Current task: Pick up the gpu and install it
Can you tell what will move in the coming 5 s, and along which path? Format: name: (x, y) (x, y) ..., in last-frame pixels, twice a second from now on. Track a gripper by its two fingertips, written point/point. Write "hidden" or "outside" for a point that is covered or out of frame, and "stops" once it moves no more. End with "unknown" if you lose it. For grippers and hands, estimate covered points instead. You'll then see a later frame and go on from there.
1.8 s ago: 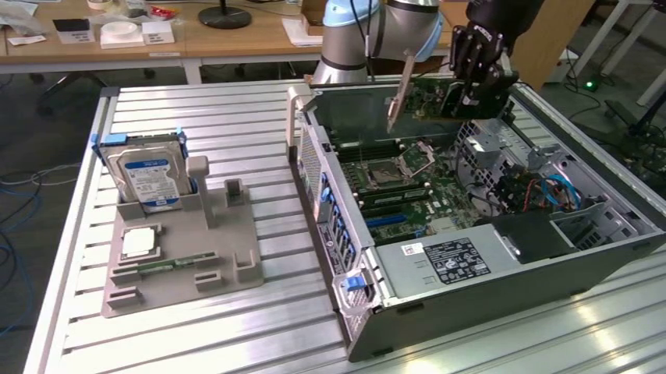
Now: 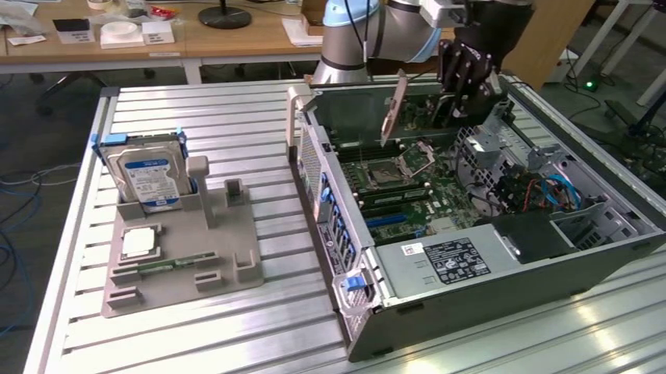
graphics card with metal bracket: (442, 111) (441, 116) (439, 119) (439, 121) (437, 122) (431, 126) (429, 134) (427, 138) (424, 141) (421, 146) (418, 151)
gripper: (442, 119)/(448, 127) (440, 124)/(446, 132) (440, 128)/(445, 136) (439, 129)/(445, 137) (437, 129)/(443, 137) (432, 133)/(437, 141) (434, 141)/(439, 149) (427, 143)/(432, 152) (428, 148)/(433, 157) (426, 153)/(431, 162) (421, 158)/(426, 167)

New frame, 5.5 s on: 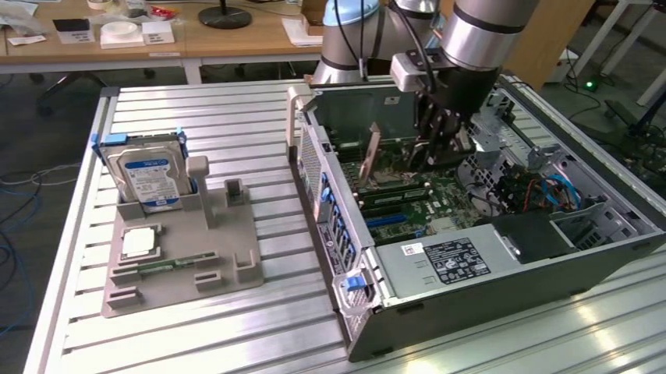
graphics card with metal bracket: (415, 156) (413, 160) (412, 164) (411, 168) (410, 172) (406, 176) (404, 180) (402, 185) (400, 187) stops
gripper: (419, 163)/(424, 171) (416, 166)/(421, 175) (417, 170)/(421, 179) (415, 174)/(420, 183) (413, 178)/(418, 187) (409, 182)/(414, 191) (407, 185)/(412, 194) (406, 189)/(410, 198) (403, 193)/(408, 202) stops

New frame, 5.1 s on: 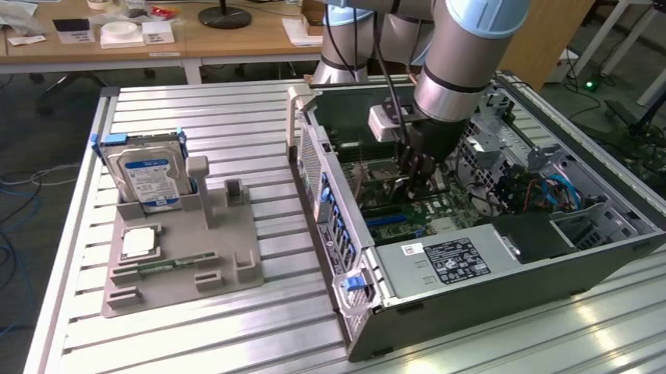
graphics card with metal bracket: (398, 190) (396, 192) (394, 194) (392, 196) (390, 198) (390, 199) stops
gripper: (401, 194)/(406, 203) (398, 197)/(402, 206) (397, 199)/(401, 208) (395, 201)/(399, 210) (393, 203)/(397, 212) (391, 204)/(395, 213) stops

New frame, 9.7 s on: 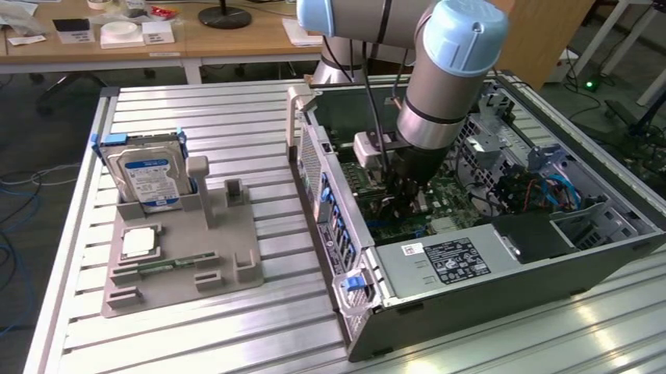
gripper: (388, 212)/(392, 221) (388, 212)/(392, 222) (388, 213)/(392, 222) (387, 214)/(391, 223) (386, 217)/(390, 226) (386, 217)/(390, 226) (386, 214)/(392, 227) (388, 207)/(395, 223) (391, 200)/(398, 216) (394, 191)/(402, 207) (396, 186)/(403, 202)

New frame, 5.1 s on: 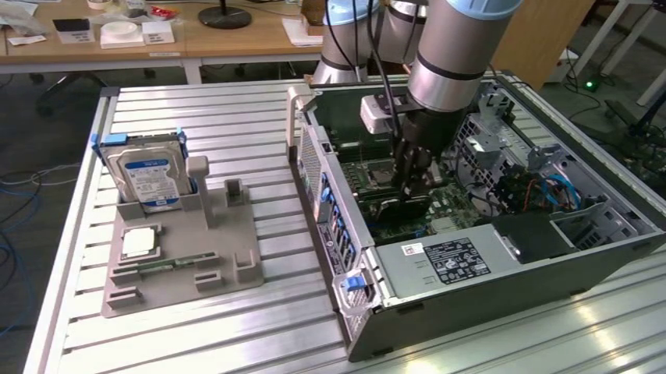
gripper: (396, 186)/(403, 202) (398, 192)/(401, 197) (399, 194)/(400, 194) (399, 194)/(400, 194) (399, 194)/(400, 194) (399, 194)/(399, 194) (393, 195)/(393, 195) (389, 196)/(389, 196) (379, 198)/(379, 198) (377, 200)/(377, 201) (373, 202)/(373, 202)

